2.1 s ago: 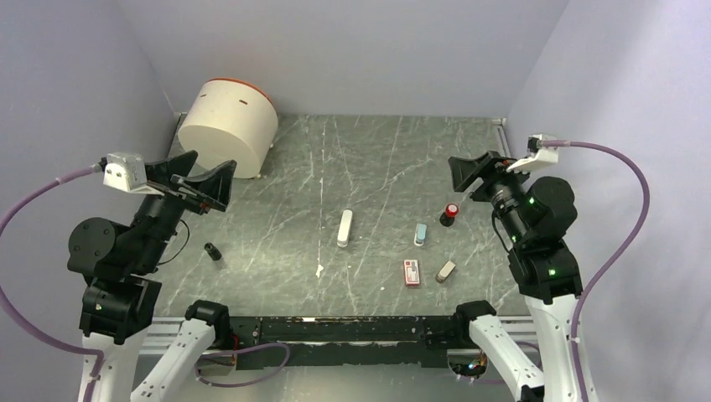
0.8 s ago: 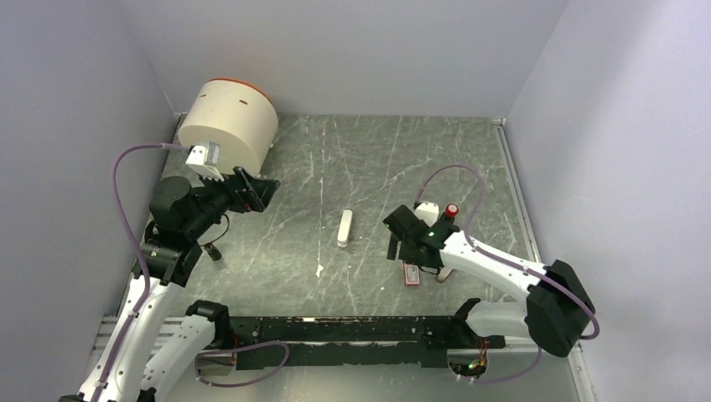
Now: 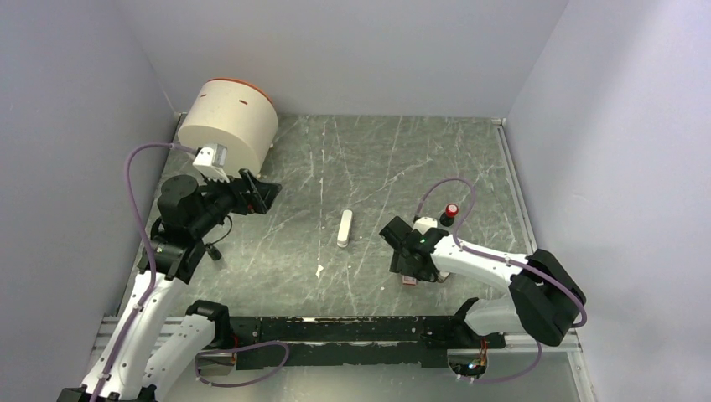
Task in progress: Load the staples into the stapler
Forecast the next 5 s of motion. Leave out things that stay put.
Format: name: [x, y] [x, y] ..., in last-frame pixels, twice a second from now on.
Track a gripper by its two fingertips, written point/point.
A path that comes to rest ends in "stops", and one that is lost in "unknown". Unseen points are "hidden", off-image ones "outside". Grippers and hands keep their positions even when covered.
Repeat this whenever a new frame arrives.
red and white staple box: [410, 271] [396, 259] [369, 220] [362, 211] [356, 201] [351, 194] stops
robot's left gripper: [252, 182]/[279, 185] [255, 190]/[280, 190] [260, 196]/[284, 194] [269, 207]/[292, 200] [275, 208]/[297, 197] [277, 208]/[297, 197] [291, 215]/[308, 203] [302, 211]/[318, 196] [317, 201]/[327, 191] [330, 198]/[341, 190] [337, 195]/[341, 192]
robot's right gripper: [399, 270]/[416, 274] [389, 258]/[402, 260] [364, 218]/[375, 218] [347, 195]/[356, 190] [341, 197]/[354, 184] [341, 198]/[355, 187] [346, 197]/[354, 185] [351, 198]/[352, 189] stops

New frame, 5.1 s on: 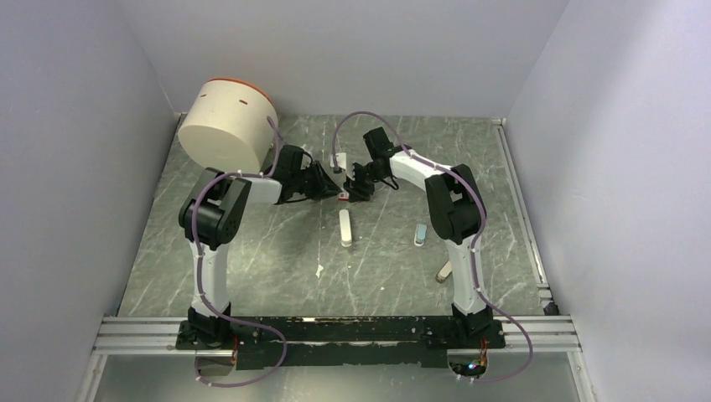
red and white staple box: [349, 195] [349, 196] [350, 197] [351, 196] [348, 195] [338, 193] [327, 192] stops
robot's left gripper: [338, 195]/[342, 192] [342, 195]/[344, 194] [345, 195]/[346, 195] [344, 194]/[344, 193] [341, 194]/[342, 194] [332, 192]/[332, 192] [318, 193]/[319, 192] [311, 193]/[315, 192] stops
robot's right gripper: [349, 201]/[349, 191] [349, 201]/[348, 191] [348, 203]/[348, 188] [364, 205]/[365, 188] [364, 202]/[365, 192] [364, 201]/[365, 193] [364, 202]/[365, 191] [362, 203]/[365, 188] [349, 170]/[366, 165] [352, 193]/[365, 192] [353, 192]/[364, 191]

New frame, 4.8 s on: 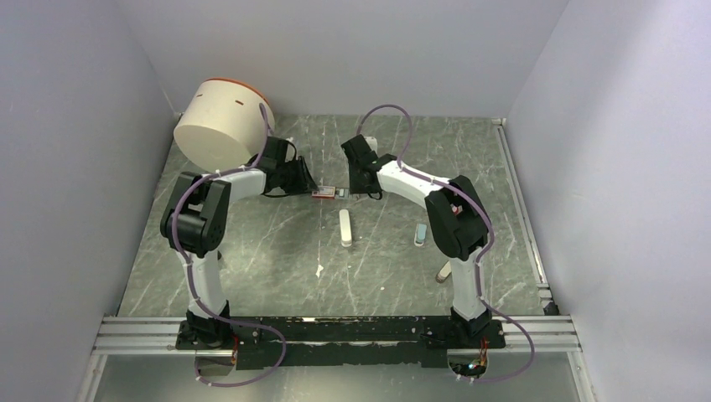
grey tray of staples: [348, 194] [348, 194] [351, 195] [357, 198] stops
white stapler: [345, 228] [345, 228] [345, 228] [345, 228] [345, 228] [345, 228] hidden hidden [339, 234] [338, 237] [337, 240]
robot's left gripper: [312, 192]/[319, 190] [314, 193]/[318, 192] [317, 190]/[317, 190] [308, 190]/[315, 189] [307, 180]/[325, 179] [287, 193]/[309, 190] [281, 222]/[301, 217] [281, 228]/[300, 222] [287, 237]/[307, 230] [315, 248]/[326, 244] [325, 256]/[334, 253]
robot's right gripper: [355, 191]/[364, 190] [358, 194]/[364, 194] [364, 195]/[364, 195] [375, 202]/[379, 203] [372, 186]/[390, 189] [353, 231]/[376, 230] [338, 241]/[356, 240] [340, 239]/[350, 238] [339, 243]/[348, 243] [336, 246]/[344, 248] [336, 248]/[343, 250]

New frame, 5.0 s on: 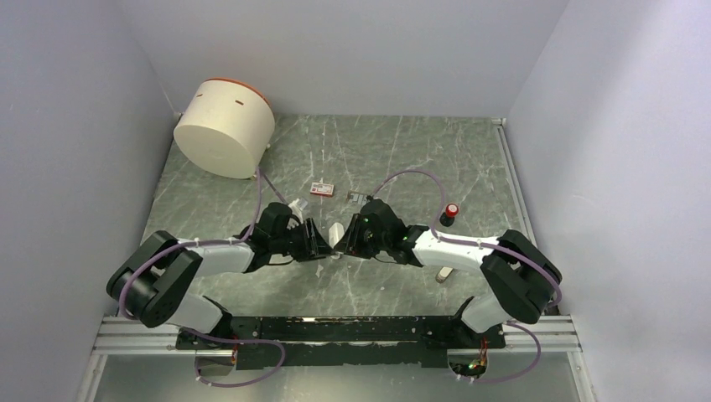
robot's right gripper: [336, 248]/[343, 250] [340, 247]/[347, 249] [350, 213]/[358, 215] [344, 201]/[353, 202] [339, 202]/[351, 203] [335, 203]/[345, 203] [329, 209]/[339, 208] [327, 207]/[337, 206] [322, 202]/[331, 200] [319, 203]/[332, 200] [326, 193]/[344, 192]

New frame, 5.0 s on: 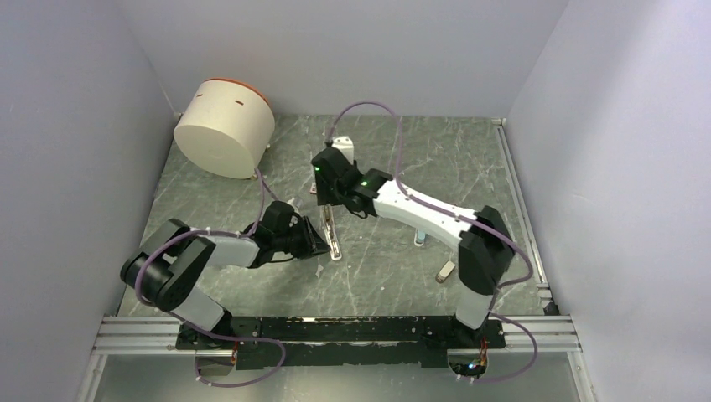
small light blue stapler: [420, 234] [420, 234] [420, 234] [419, 234] [409, 239] [400, 245] [398, 244] [400, 241] stops
robot's left gripper: [323, 252]/[328, 250] [299, 251]/[313, 247] [296, 223]/[315, 221] [304, 226]/[323, 225] [342, 242]/[354, 243] [375, 253]/[386, 254] [382, 253]/[391, 254] [391, 245]/[396, 246] [390, 246]/[394, 247] [387, 246]/[392, 247] [386, 246]/[387, 246]
robot's right gripper: [323, 194]/[341, 192] [393, 205]/[414, 209] [414, 229]/[429, 233] [415, 233]/[426, 236] [408, 238]/[414, 240] [400, 245]/[406, 248] [398, 244]/[403, 247] [399, 240]/[405, 244] stops

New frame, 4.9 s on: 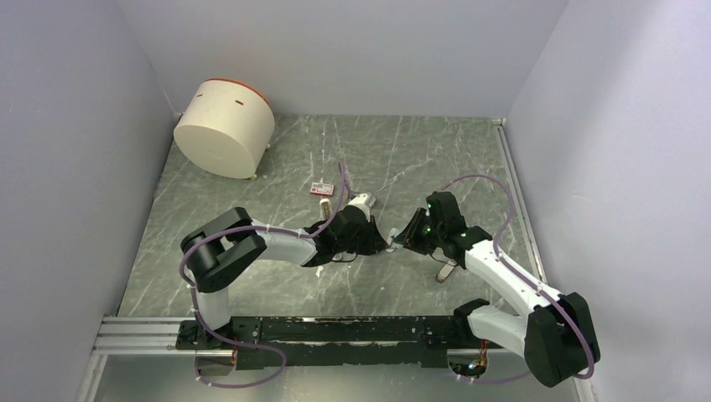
robot's left gripper: [386, 246]/[387, 246] [383, 256]/[383, 256] [382, 252]/[390, 253] [381, 248]/[387, 248] [381, 248]/[386, 247] [384, 251]/[384, 251] [387, 253]/[388, 253] [388, 254]/[388, 254] [389, 256]/[390, 256] [384, 255]/[388, 255] [375, 255]/[383, 254]
robot's right gripper: [397, 240]/[402, 243] [401, 226]/[407, 228] [397, 229]/[402, 231] [392, 233]/[398, 235] [392, 237]/[397, 239] [394, 240]/[399, 242] [398, 236]/[404, 238] [397, 226]/[404, 228] [392, 224]/[406, 227] [390, 229]/[406, 232] [407, 210]/[424, 216]

